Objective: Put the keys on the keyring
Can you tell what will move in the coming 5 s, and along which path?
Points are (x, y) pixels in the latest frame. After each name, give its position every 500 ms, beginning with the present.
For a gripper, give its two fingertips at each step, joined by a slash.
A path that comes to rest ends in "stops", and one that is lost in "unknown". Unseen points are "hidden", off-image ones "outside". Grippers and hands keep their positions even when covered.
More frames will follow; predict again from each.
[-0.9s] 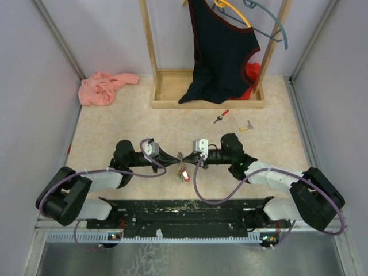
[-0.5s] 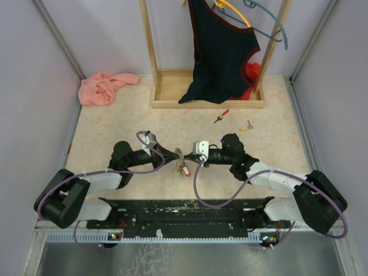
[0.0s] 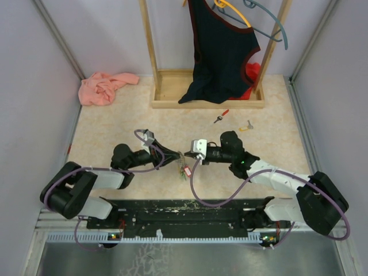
robot's left gripper: (179, 154)/(180, 155) (179, 155)/(180, 161) (182, 155)/(183, 161) (184, 159)/(184, 162) (184, 159)/(184, 159) (183, 158)/(183, 158) (182, 158)/(182, 158) (182, 158)/(182, 158) (182, 159)/(182, 159) (183, 159)/(183, 159) (182, 156)/(182, 156)

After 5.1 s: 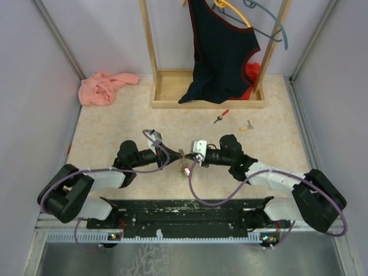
keyring with coloured keys: (183, 163) (185, 163) (186, 163) (185, 164) (186, 164) (188, 164) (186, 162) (184, 164) (178, 158) (178, 154) (185, 155)
robot's left gripper: (182, 155)/(182, 155) (181, 152)/(182, 154) (182, 156)/(183, 160) (185, 158)/(185, 161) (186, 160)/(186, 160) (185, 157)/(185, 157) (184, 154)/(184, 154) (181, 153)/(182, 154) (170, 150)/(173, 153) (152, 146)/(166, 152) (144, 148)/(159, 152)
robot's right gripper: (185, 156)/(185, 156) (188, 157)/(188, 157) (186, 156)/(186, 155) (187, 158)/(187, 158) (186, 158)/(186, 157) (189, 158)/(189, 157) (185, 159)/(185, 158) (186, 158)/(187, 157) (180, 151)/(180, 150) (184, 153)/(184, 152) (195, 161)/(200, 157)

